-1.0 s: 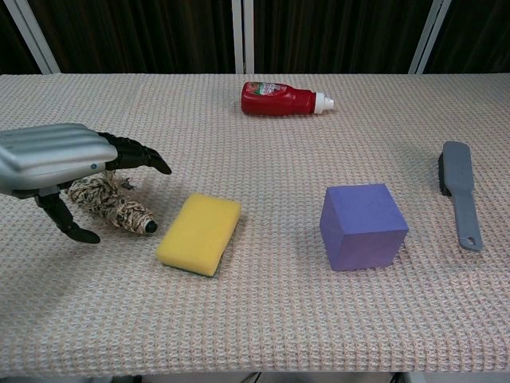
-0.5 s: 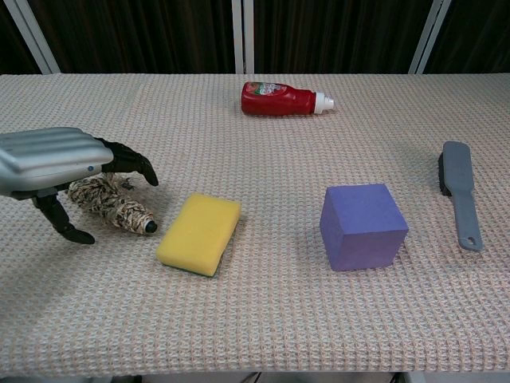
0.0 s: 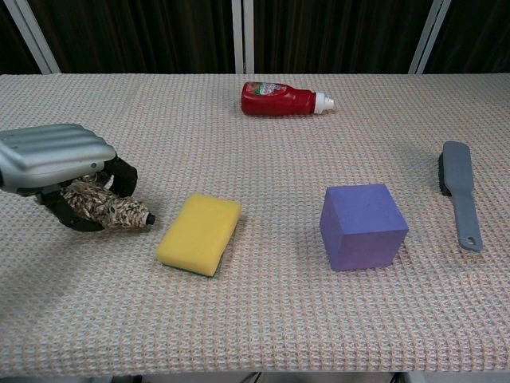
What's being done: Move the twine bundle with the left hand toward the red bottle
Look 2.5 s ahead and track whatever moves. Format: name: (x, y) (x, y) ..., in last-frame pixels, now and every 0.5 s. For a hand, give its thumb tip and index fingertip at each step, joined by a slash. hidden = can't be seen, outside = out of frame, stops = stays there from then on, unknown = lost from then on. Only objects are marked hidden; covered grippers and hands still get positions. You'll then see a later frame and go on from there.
twine bundle: (95, 204) (150, 119) (224, 97) (265, 126) (274, 144) (274, 144)
silver and black robot hand: (102, 228)/(121, 197) (165, 146)/(180, 110) (239, 122)/(249, 89) (270, 145)/(287, 108) (226, 142)/(266, 72) (82, 97)/(112, 8)

